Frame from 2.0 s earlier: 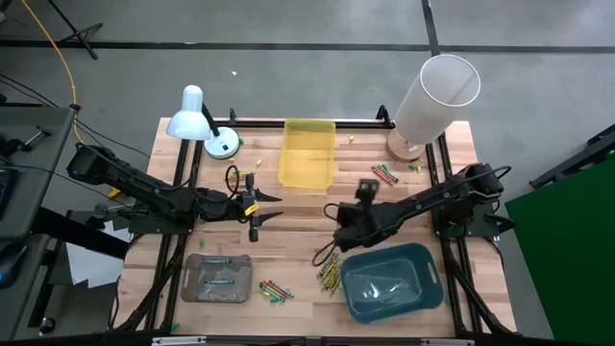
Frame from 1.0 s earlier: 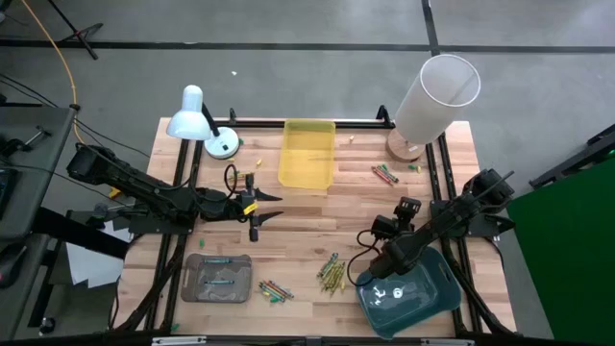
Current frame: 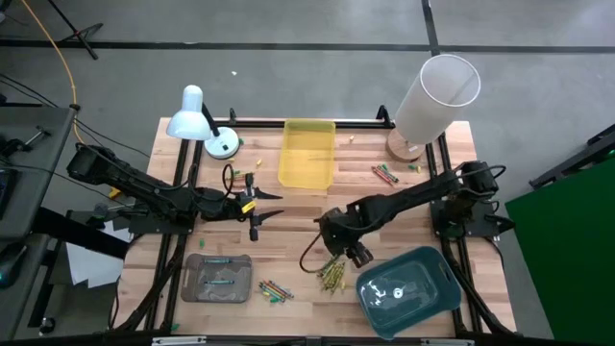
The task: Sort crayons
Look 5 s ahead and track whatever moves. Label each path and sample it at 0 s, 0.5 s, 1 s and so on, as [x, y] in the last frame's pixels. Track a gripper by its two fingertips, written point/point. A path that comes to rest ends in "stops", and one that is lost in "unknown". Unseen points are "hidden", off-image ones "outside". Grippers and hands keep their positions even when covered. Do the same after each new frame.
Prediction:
robot's left gripper: [283, 199]/[284, 211] [283, 199]/[284, 211] [283, 199]/[284, 211] [283, 198]/[284, 209] [281, 193]/[283, 205] [281, 194]/[283, 205] [281, 194]/[283, 205] [281, 194]/[283, 205] [281, 193]/[283, 205] [261, 190]/[263, 202] [262, 188]/[264, 200]
robot's right gripper: [343, 253]/[335, 242] [341, 256]/[336, 249] [340, 256]/[336, 251] [337, 253]/[337, 253] [338, 250]/[338, 249] [333, 259]/[328, 252] [332, 264]/[325, 257] [331, 262]/[327, 258] [328, 256]/[327, 256] [331, 231]/[331, 231] [310, 206]/[310, 206]

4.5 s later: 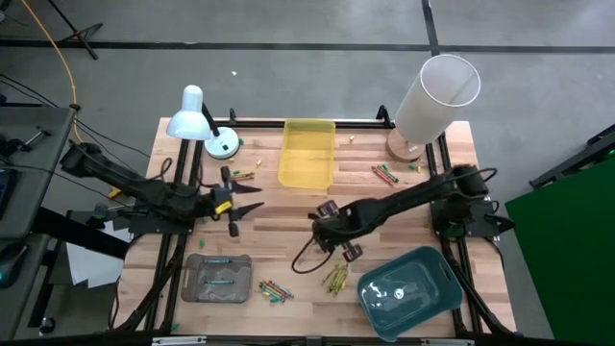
blue crayon: hidden hidden hidden [284, 194] [283, 198] [283, 198] [283, 198] [281, 186] [269, 185] [266, 191] hidden
robot's left gripper: [261, 190]/[263, 202] [262, 188]/[264, 200] [277, 191]/[278, 202] [279, 187]/[280, 198] [281, 191]/[282, 202] [286, 188]/[287, 199] [287, 193]/[287, 194] [281, 185]/[281, 186] [270, 184]/[270, 184] [267, 192]/[267, 193] [248, 255]/[248, 255]
robot's right gripper: [331, 231]/[331, 231] [310, 206]/[310, 206] [286, 191]/[286, 191] [282, 197]/[282, 197] [282, 197]/[282, 197] [282, 198]/[282, 198] [282, 199]/[282, 197] [288, 188]/[293, 177] [295, 189]/[301, 177] [311, 193]/[315, 180] [315, 188]/[320, 176]

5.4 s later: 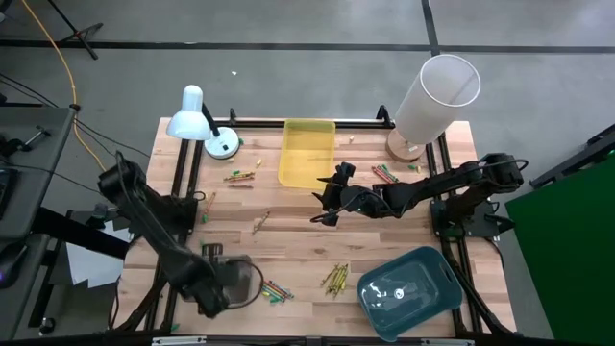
robot's left gripper: [221, 278]/[221, 279] [221, 277]/[221, 277] [218, 273]/[218, 277] [204, 256]/[204, 267] [254, 213]/[255, 224] [275, 204]/[276, 214] [275, 199]/[277, 209] [271, 193]/[272, 203] [268, 204]/[268, 214] [265, 209]/[265, 219] [257, 197]/[258, 208]
robot's right gripper: [313, 192]/[317, 179] [313, 192]/[317, 179] [312, 195]/[316, 182] [312, 195]/[316, 182] [312, 195]/[316, 183] [310, 203]/[313, 190] [308, 206]/[312, 194] [305, 282]/[306, 268] [288, 301]/[291, 287] stops

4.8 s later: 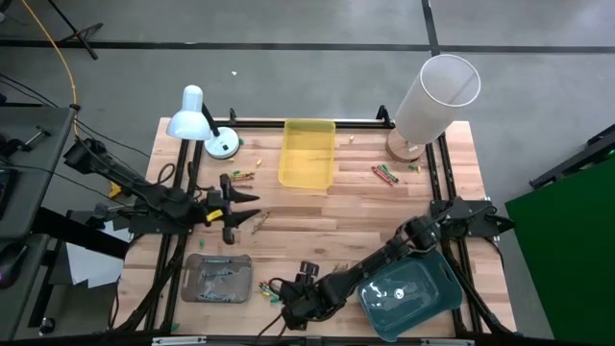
blue crayon: [281, 289] [284, 284] [288, 280] [297, 260] [309, 243] [313, 219] [310, 204] [304, 203] [300, 202] [295, 205] [292, 206]
robot's left gripper: [259, 199]/[260, 209] [258, 199]/[258, 210] [256, 201]/[256, 212] [248, 208]/[247, 219] [248, 207]/[248, 218] [248, 205]/[248, 216] [258, 194]/[260, 204] [282, 201]/[281, 212] [292, 198]/[292, 209] stops
robot's right gripper: [290, 298]/[293, 285] [290, 295]/[294, 284] [298, 285]/[298, 284] [313, 256]/[313, 256] [324, 244]/[324, 244] [324, 225]/[324, 225] [320, 200]/[320, 200] [304, 199]/[304, 199] [303, 205]/[303, 205] [296, 208]/[296, 208] [296, 208]/[296, 208]

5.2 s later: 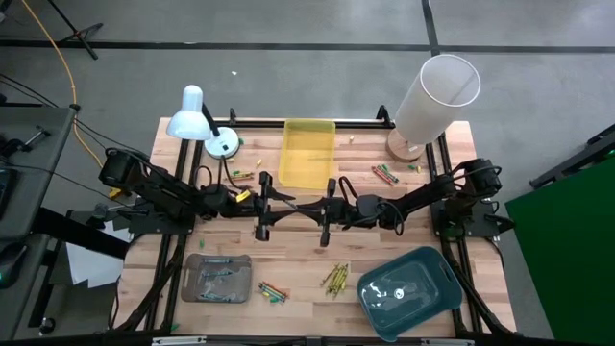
blue crayon: [293, 206] [293, 203] [292, 200] hidden hidden hidden hidden [214, 291] stops
robot's left gripper: [296, 200]/[295, 211] [295, 203]/[295, 206] [297, 199]/[297, 199] [273, 225]/[273, 225] [228, 272]/[228, 272] [215, 281]/[215, 281] [210, 283]/[210, 289] [237, 248]/[236, 258] [277, 216]/[277, 226] [275, 204]/[275, 214] [275, 205]/[275, 214]
robot's right gripper: [296, 208]/[296, 208] [296, 208]/[296, 208] [300, 204]/[303, 194] [314, 196]/[321, 183] [311, 188]/[318, 174] [310, 188]/[316, 174] [310, 189]/[316, 175] [308, 193]/[314, 179] [309, 200]/[314, 186] [311, 198]/[317, 184] [370, 176]/[382, 172]

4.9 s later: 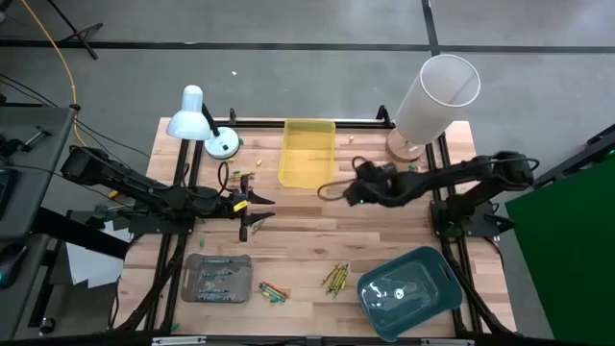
robot's left gripper: [275, 205]/[275, 214] [275, 206]/[275, 215] [275, 206]/[275, 215] [275, 206]/[275, 215] [275, 205]/[275, 215] [275, 205]/[275, 215] [275, 205]/[275, 214] [275, 205]/[275, 214] [273, 206]/[272, 215] [262, 199]/[261, 208] [270, 192]/[271, 202]
robot's right gripper: [357, 178]/[368, 172] [386, 178]/[394, 176] [392, 175]/[392, 175] [389, 177]/[389, 177] [388, 178]/[388, 178] [389, 181]/[391, 179] [386, 183]/[392, 177] [383, 188]/[389, 182] [386, 187]/[386, 187] [380, 187]/[380, 187] [334, 188]/[334, 188]

